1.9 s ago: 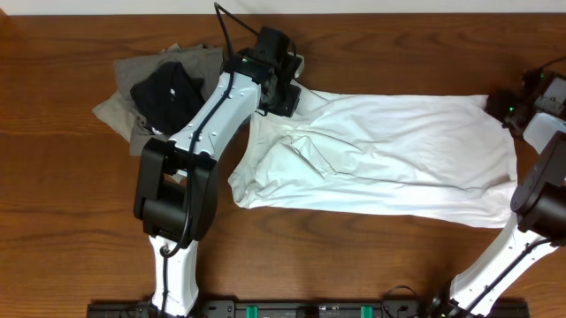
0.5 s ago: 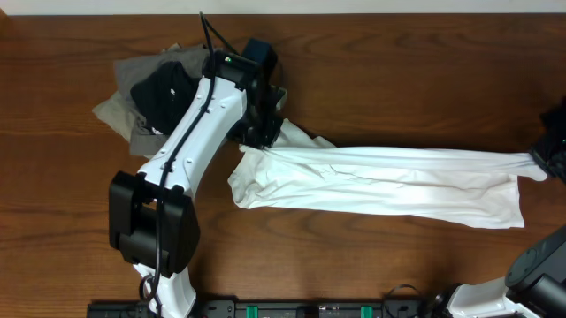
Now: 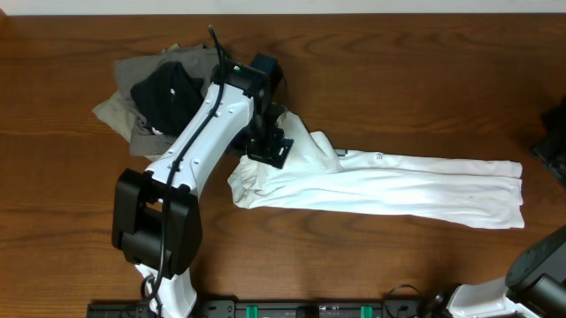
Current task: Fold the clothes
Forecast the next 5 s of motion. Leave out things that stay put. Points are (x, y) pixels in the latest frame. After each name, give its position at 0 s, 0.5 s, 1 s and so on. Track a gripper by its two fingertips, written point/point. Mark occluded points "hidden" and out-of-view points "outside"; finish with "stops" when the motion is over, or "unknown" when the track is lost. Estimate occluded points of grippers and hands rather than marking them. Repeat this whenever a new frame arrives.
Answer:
white T-shirt: (375, 179) (375, 179) (380, 177) (385, 176) (401, 171) (376, 172) (366, 173) (366, 173) (366, 173) (363, 176) (343, 172)
robot's left gripper: (244, 156)/(281, 168) (246, 151)/(284, 164) (232, 144)/(271, 153) (219, 138)/(259, 145) (219, 134)/(259, 141) (218, 132)/(259, 140) (216, 127)/(258, 134) (248, 149)/(286, 148) (286, 172)/(319, 167) (302, 180)/(303, 179) (273, 134)/(274, 135)
robot's right gripper: (539, 150)/(562, 174) (516, 169)/(543, 188) (501, 180)/(523, 192) (498, 191)/(502, 193) (547, 146)/(547, 146) (450, 127)/(451, 127) (386, 153)/(402, 152) (415, 138)/(435, 142) (411, 130)/(430, 134) stops

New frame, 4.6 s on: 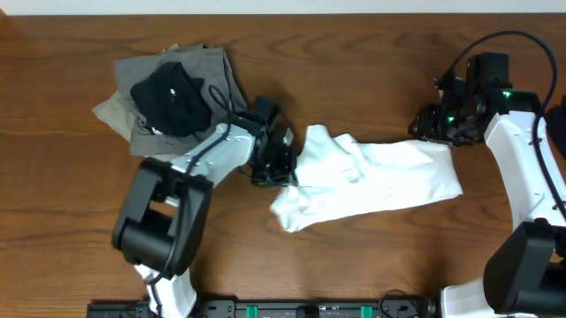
white T-shirt: (362, 177) (338, 171) (314, 165) (294, 160) (295, 160) (297, 160) (297, 160) (299, 161) (309, 165) (325, 170) (326, 171)
robot's left gripper: (295, 183)/(296, 183) (284, 139)/(285, 139) (332, 170)/(355, 183) (288, 130)/(323, 147) (225, 115)/(255, 115) (282, 147)/(283, 147) (256, 128)/(288, 137) (257, 140)/(266, 142) (283, 166)/(284, 166) (290, 152)/(291, 152) (321, 167)/(325, 169)

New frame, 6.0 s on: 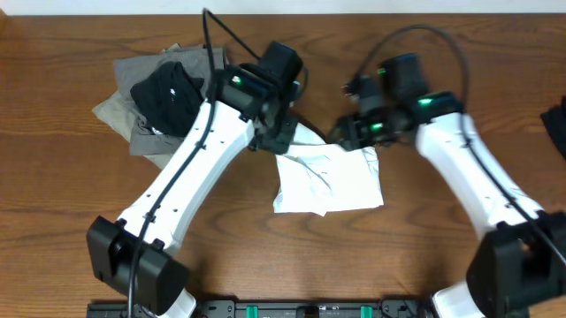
white T-shirt: (327, 173) (330, 173) (335, 173) (341, 172) (341, 172) (341, 173) (341, 174) (342, 174) (367, 174) (378, 177) (380, 178)
robot's left gripper: (264, 137)/(281, 143) (234, 131)/(251, 135) (230, 130)/(247, 133) (230, 130)/(248, 133) (230, 124)/(259, 128) (238, 113)/(271, 118) (238, 113)/(272, 117) (239, 111)/(272, 115) (246, 112)/(279, 116) (295, 127)/(310, 133) (339, 149)/(350, 156)
robot's right gripper: (328, 138)/(348, 132) (281, 164)/(290, 157) (340, 153)/(340, 153) (388, 185)/(391, 184) (362, 154)/(388, 149) (342, 159)/(360, 154) (331, 165)/(348, 155) (356, 170)/(356, 170) (407, 168)/(407, 168) (418, 187)/(421, 188) (399, 159)/(409, 161)

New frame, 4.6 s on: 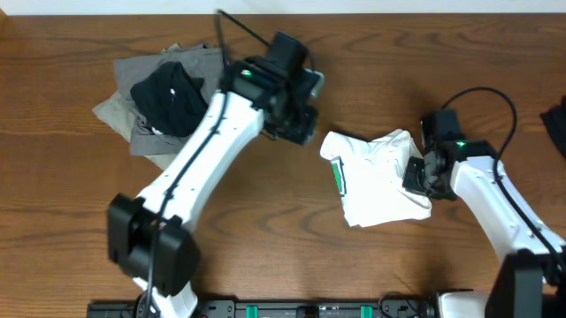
white T-shirt: (378, 178) (381, 178) (383, 179) (383, 179) (384, 179) (385, 179) (335, 126) (270, 82) (232, 86) (194, 90) (184, 91)
robot's left gripper: (302, 131)/(316, 136) (342, 150)/(353, 157) (357, 127)/(369, 135) (306, 143)/(333, 149) (325, 166)/(356, 163) (355, 175)/(368, 173) (333, 141)/(334, 141) (180, 79)/(181, 78) (126, 137)/(153, 115) (110, 108)/(149, 95) (113, 146)/(171, 148)
robot's right gripper: (414, 183)/(421, 185) (398, 161)/(406, 163) (391, 180)/(393, 181) (390, 180)/(394, 181) (390, 180)/(394, 181) (390, 179)/(393, 180) (409, 156)/(415, 158) (420, 145)/(425, 147) (416, 145)/(424, 148) (410, 124)/(435, 124) (403, 119)/(450, 105)

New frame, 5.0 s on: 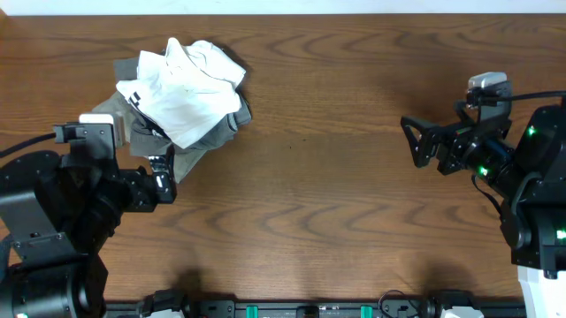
robot's left gripper: (112, 147)/(171, 148) (109, 147)/(168, 148) (109, 147)/(168, 148) (109, 147)/(168, 148) (109, 147)/(168, 148) (109, 147)/(168, 148) (109, 147)/(168, 148) (96, 124)/(158, 124) (122, 167)/(179, 168) (143, 175)/(193, 177) (164, 178)/(210, 181)
robot's right gripper: (403, 120)/(450, 106) (397, 124)/(437, 119) (449, 125)/(506, 127) (444, 178)/(495, 185) (425, 178)/(469, 185) stops

